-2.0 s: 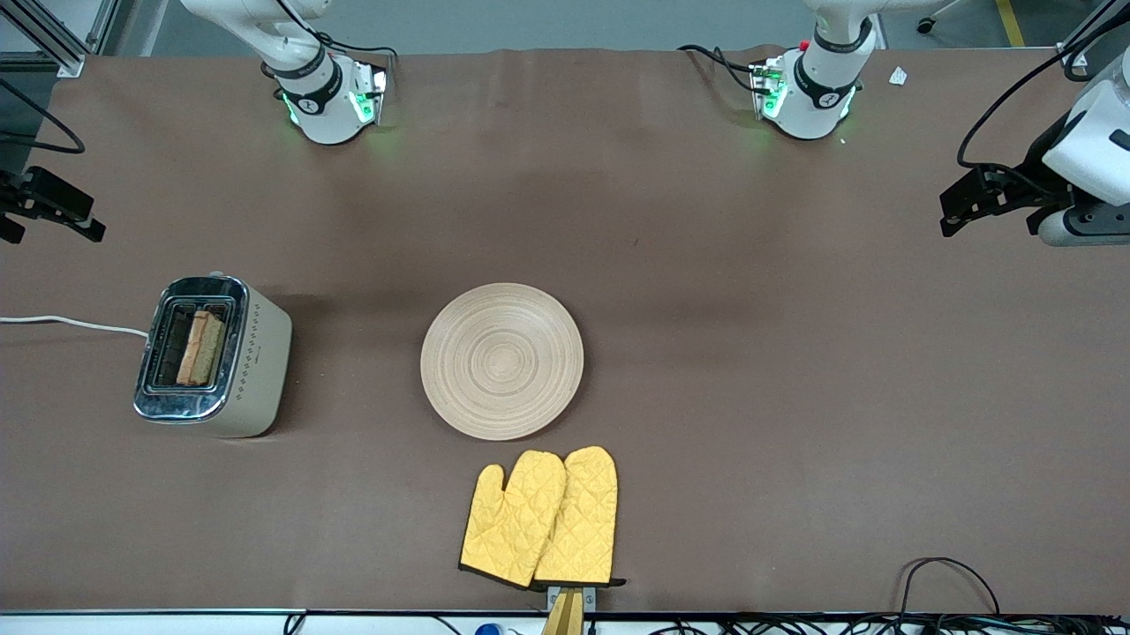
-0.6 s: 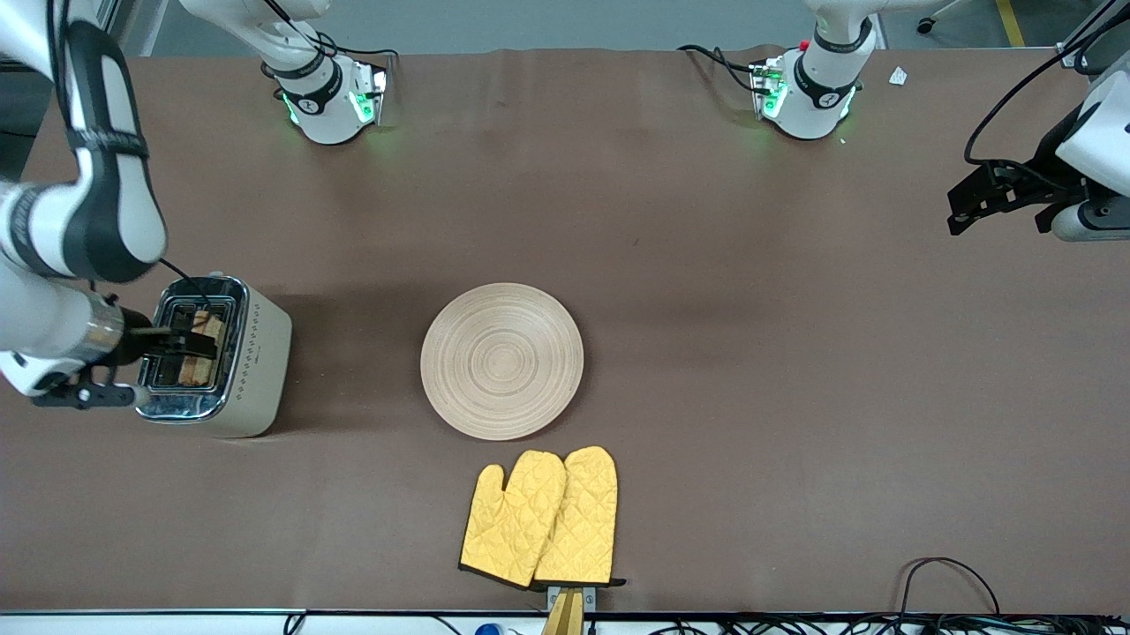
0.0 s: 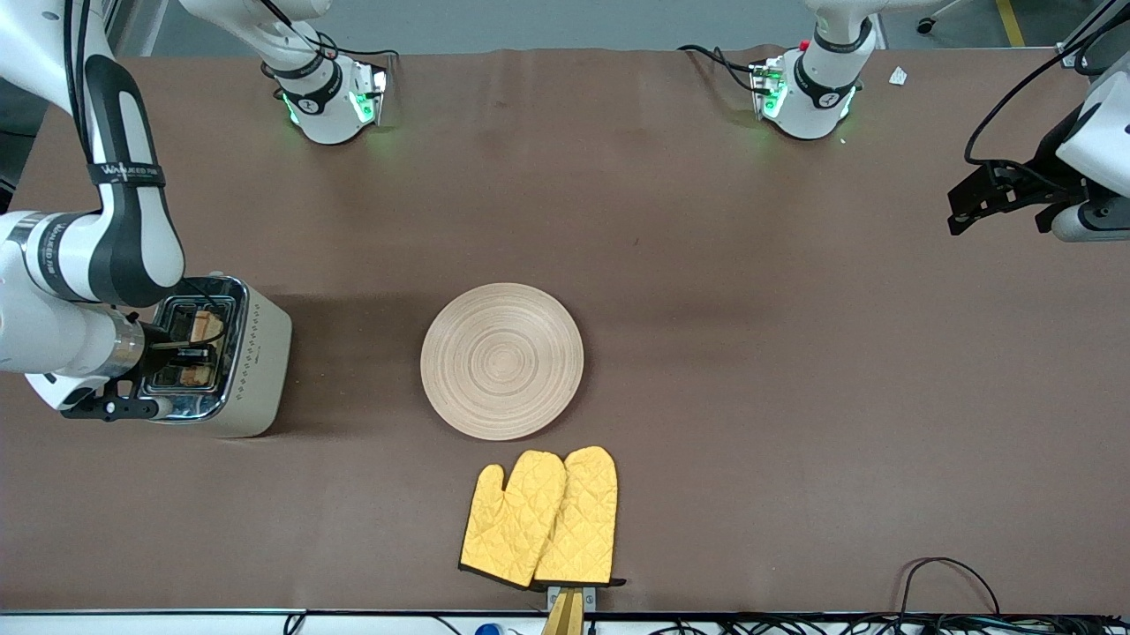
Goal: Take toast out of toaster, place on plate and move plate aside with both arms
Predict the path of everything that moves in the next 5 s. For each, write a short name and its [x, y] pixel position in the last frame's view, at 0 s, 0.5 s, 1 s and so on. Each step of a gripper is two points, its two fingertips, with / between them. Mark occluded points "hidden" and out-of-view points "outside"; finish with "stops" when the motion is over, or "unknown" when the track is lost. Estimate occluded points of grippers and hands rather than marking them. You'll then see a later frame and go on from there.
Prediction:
slice of toast: [208, 347] [190, 337] [297, 331] [461, 356] [509, 371] [496, 375] [484, 377] stops
robot's left gripper: [954, 228]/[1035, 226] [954, 228]/[1035, 226] [954, 228]/[1034, 226] [947, 243]/[1025, 241] [935, 253]/[1011, 253] [859, 265]/[918, 272] [723, 323]/[767, 332] [640, 365]/[665, 378] [607, 368]/[619, 377] [576, 367]/[586, 373] [574, 368]/[582, 372]
robot's right gripper: [192, 359]/[212, 359] [175, 344]/[180, 344] [279, 330]/[284, 329] [464, 364]/[468, 364] [495, 369]/[516, 374] [401, 382]/[452, 388] [186, 387]/[248, 390] [4, 267]/[81, 268] [22, 243]/[94, 243] [25, 230]/[96, 232] [5, 226]/[81, 229]

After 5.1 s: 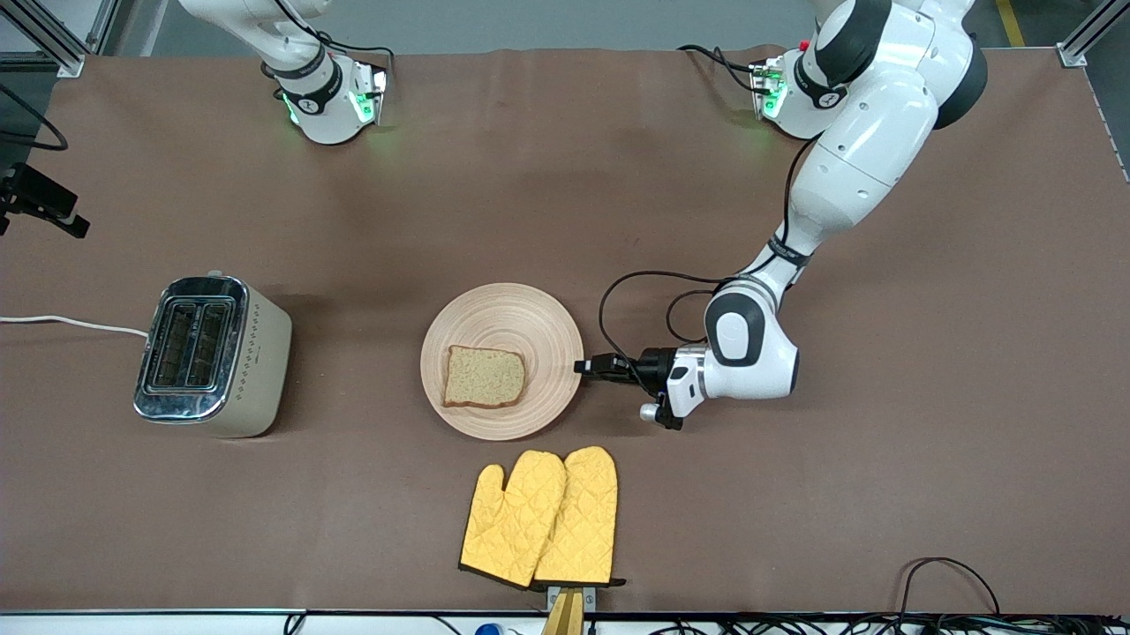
slice of toast: [484, 377] [482, 377] [483, 378] [513, 395] [544, 413] [636, 418] [758, 404] [803, 400] [808, 408] stops
round wooden plate: [501, 362] [500, 362] [500, 362] [532, 376] [564, 390] [658, 394] [778, 382] [822, 378] [827, 388] stops
robot's left gripper: [573, 367]/[581, 371] [571, 366]/[579, 370] [565, 363]/[572, 365] [566, 366]/[569, 367] [599, 391]/[601, 392] [742, 397]/[743, 397] [868, 379]/[869, 381] [891, 367]/[892, 368] [903, 385]/[905, 389] [928, 398]/[941, 406] [924, 415]/[952, 415]
robot's right gripper: [8, 228]/[83, 231] [29, 233]/[104, 233] [35, 234]/[111, 233] [36, 234]/[111, 233] [18, 235]/[99, 233] stops

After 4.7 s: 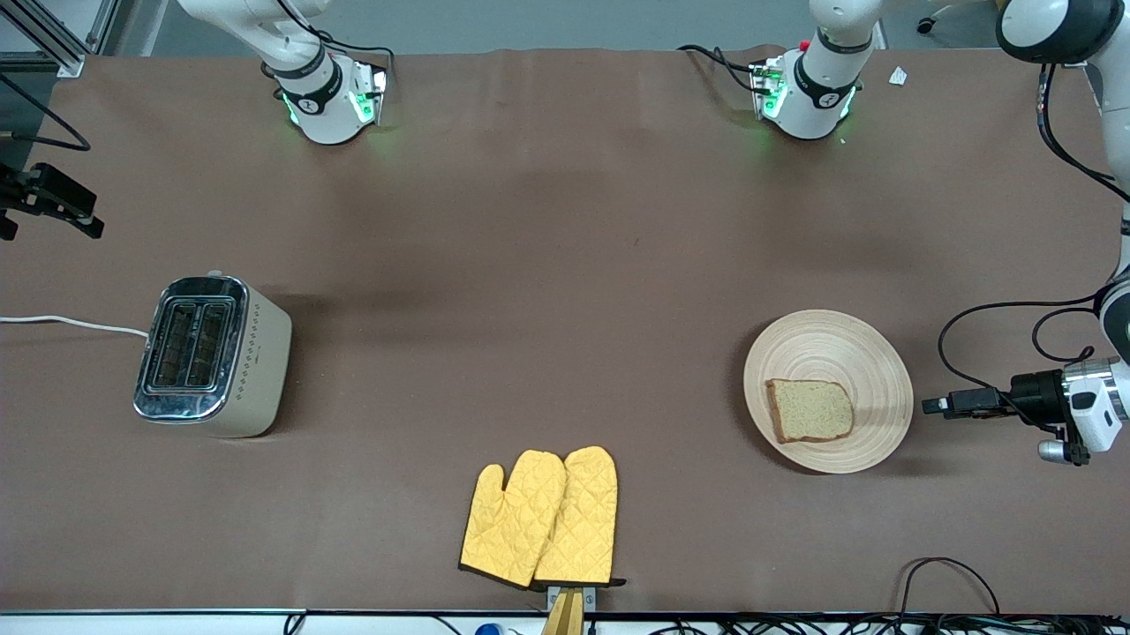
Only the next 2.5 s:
robot's left gripper: [926, 408]/[944, 414] [919, 414]/[959, 411] [930, 354]/[986, 351] [908, 295]/[988, 294] [937, 225]/[1016, 221] [941, 197]/[1020, 197]

